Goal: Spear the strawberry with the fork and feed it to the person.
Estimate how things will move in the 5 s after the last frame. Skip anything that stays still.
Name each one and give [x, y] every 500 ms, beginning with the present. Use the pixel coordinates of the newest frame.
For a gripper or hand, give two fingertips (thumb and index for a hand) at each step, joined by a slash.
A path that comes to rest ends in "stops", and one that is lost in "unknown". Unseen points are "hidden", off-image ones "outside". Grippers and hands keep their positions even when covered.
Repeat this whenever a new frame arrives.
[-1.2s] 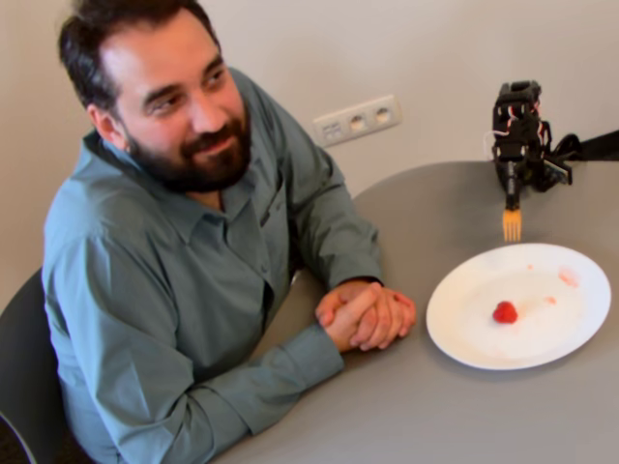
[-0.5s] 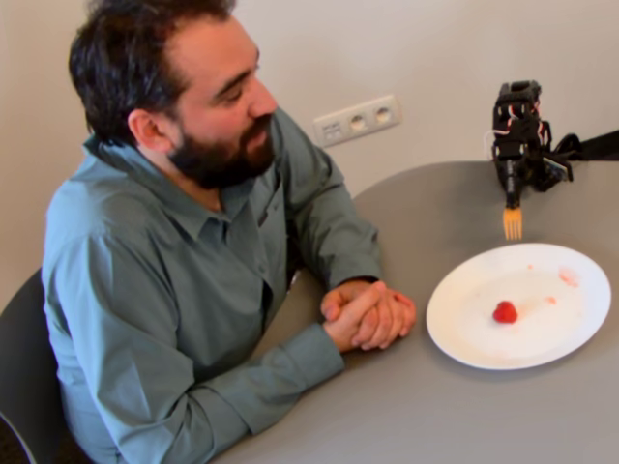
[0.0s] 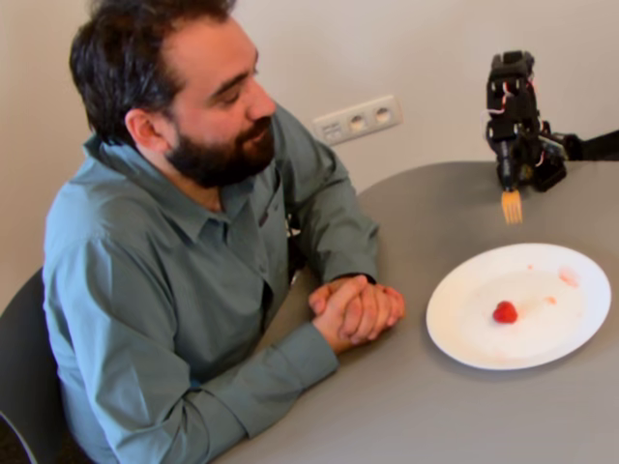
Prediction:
red strawberry: [505, 312] [505, 312] [505, 312] [504, 313] [506, 312] [511, 306] [479, 280] [396, 218] [326, 166] [311, 152] [296, 139]
small orange fork: [511, 205] [514, 260] [509, 276] [496, 286] [499, 295] [505, 292] [476, 268] [399, 206] [335, 153] [321, 141] [307, 128]
black robot gripper: [507, 191]/[514, 191] [510, 250]/[516, 250] [505, 266]/[512, 266] [492, 276]/[499, 276] [494, 286]/[501, 286] [500, 284]/[507, 284] [473, 260]/[479, 261] [400, 197]/[405, 200] [339, 143]/[343, 149] [325, 131]/[329, 137] [311, 118]/[315, 124]
human hand on the left: [318, 303]/[365, 279] [330, 286]/[372, 297] [315, 290]/[350, 293] [317, 298]/[350, 293] stops
human hand on the right: [313, 306]/[343, 334] [325, 270]/[353, 300] [321, 299]/[321, 329] stops
second person's hand: outside outside outside outside outside outside outside outside [616, 109]/[602, 93] [613, 103]/[592, 94] [611, 97]/[582, 95]

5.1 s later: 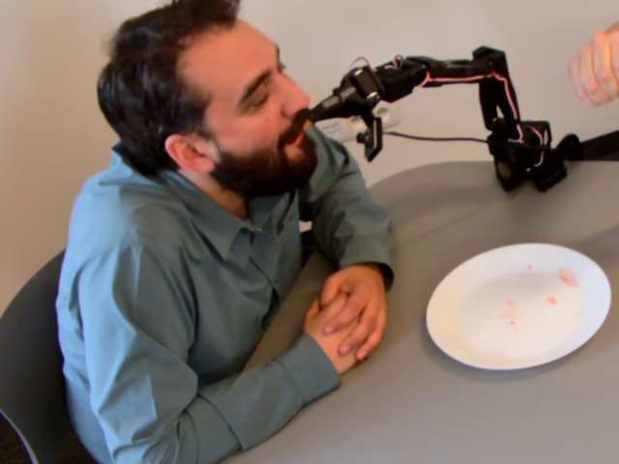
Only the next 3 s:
small orange fork: [305, 126] [464, 158] [484, 201] [493, 219] [503, 218] [510, 218] [510, 218]
black robot gripper: [309, 116]/[312, 122] [462, 144]/[469, 145] [482, 188]/[488, 189] [491, 206]/[498, 207] [501, 206]/[508, 206] [507, 206]/[514, 206] [507, 206]/[514, 206]

